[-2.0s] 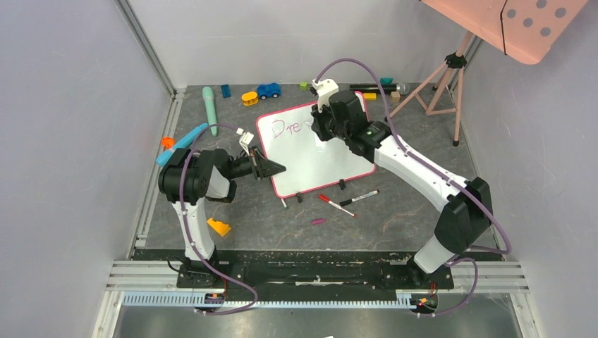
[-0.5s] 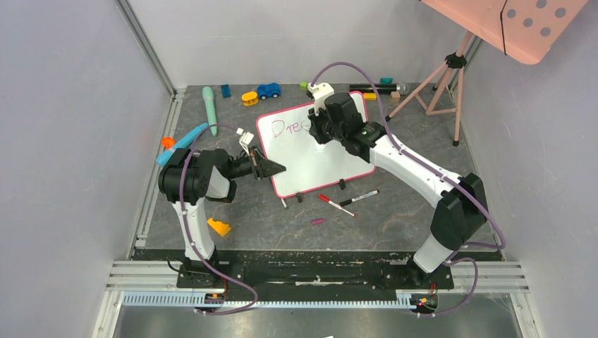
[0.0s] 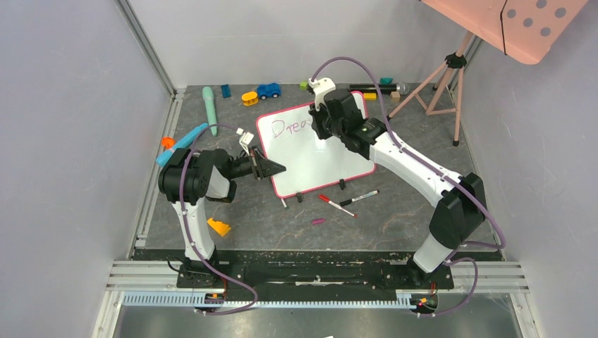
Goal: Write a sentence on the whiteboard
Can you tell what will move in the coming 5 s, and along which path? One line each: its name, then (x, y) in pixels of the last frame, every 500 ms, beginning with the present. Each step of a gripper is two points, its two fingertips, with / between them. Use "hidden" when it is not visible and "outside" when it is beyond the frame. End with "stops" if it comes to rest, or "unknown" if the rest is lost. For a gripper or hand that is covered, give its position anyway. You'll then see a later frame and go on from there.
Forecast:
magenta marker: (314, 125) (314, 126) (316, 130) (320, 125) (320, 125) (320, 129) (318, 125) (319, 122) (323, 127) stops
robot's right gripper: (315, 124)/(317, 123) (316, 125)/(317, 125) (317, 129)/(319, 128) (323, 124)/(324, 123) (321, 122)/(322, 121) (321, 127)/(322, 126) (320, 125)/(321, 125) (320, 120)/(321, 120) (325, 125)/(326, 125) (325, 127)/(327, 126) (327, 121)/(328, 121)

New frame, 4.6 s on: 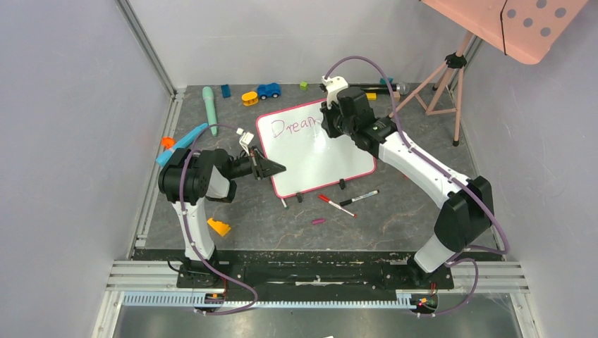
magenta marker: (323, 124) (327, 127) (331, 128) (334, 126) (341, 122) (340, 121) (336, 121) (333, 122) (330, 121) (333, 123) (335, 125)
robot's right gripper: (325, 123)/(327, 123) (327, 121)/(328, 121) (332, 129)/(333, 128) (335, 124)/(337, 124) (343, 120)/(344, 119) (343, 120)/(344, 119) (335, 121)/(336, 121) (333, 119)/(334, 119) (331, 119)/(332, 119) (333, 122)/(334, 121) (334, 127)/(335, 126)

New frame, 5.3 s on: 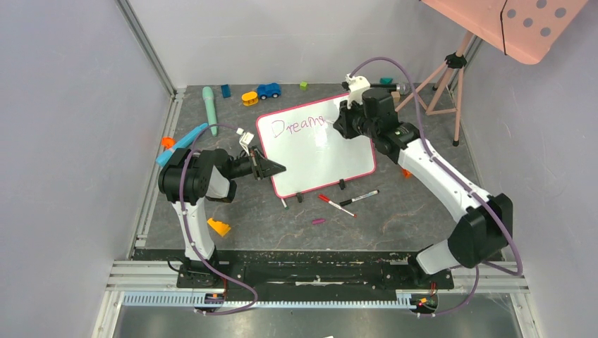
magenta marker: (336, 126) (344, 133) (312, 147) (306, 149) (302, 145) (302, 145) (304, 148) (304, 151) (305, 151) (307, 147) (308, 144)
robot's right gripper: (336, 124)/(337, 123) (342, 132)/(344, 131) (311, 146)/(312, 145) (305, 148)/(306, 147) (303, 142)/(304, 142) (304, 142)/(305, 141) (306, 145)/(307, 144) (305, 148)/(306, 147) (306, 153)/(308, 152) (307, 143)/(309, 142) (309, 142)/(311, 141)

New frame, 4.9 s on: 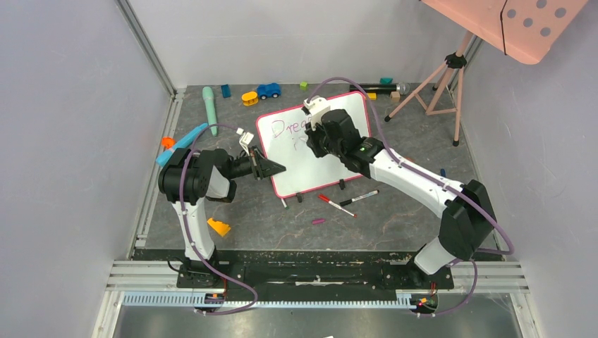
robot's right gripper: (310, 141)/(311, 141) (309, 144)/(310, 143) (310, 149)/(311, 148) (309, 145)/(310, 144) (311, 144)/(312, 143) (313, 146)/(315, 145) (314, 149)/(316, 148) (319, 142)/(320, 142) (317, 141)/(318, 141) (320, 139)/(322, 139) (319, 133)/(320, 133)

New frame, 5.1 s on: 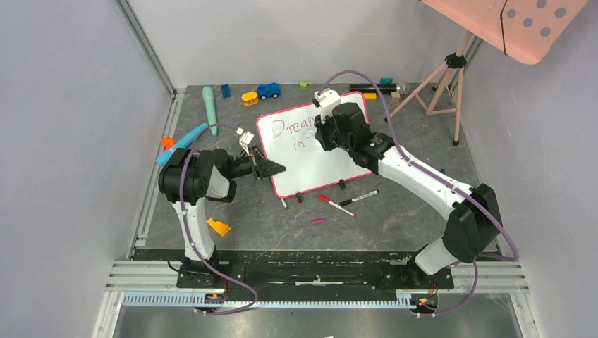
magenta marker: (317, 137) (318, 142) (320, 145) (324, 145) (326, 143) (325, 142) (327, 146) (328, 143) (328, 141) (325, 148) (318, 161)
robot's right gripper: (318, 134)/(319, 133) (318, 137)/(320, 137) (322, 147)/(323, 147) (324, 145)/(325, 145) (328, 140)/(330, 140) (327, 140)/(328, 139) (329, 146)/(330, 145) (331, 139)/(333, 138) (327, 140)/(329, 139) (329, 143)/(331, 143) (320, 159)/(321, 158)

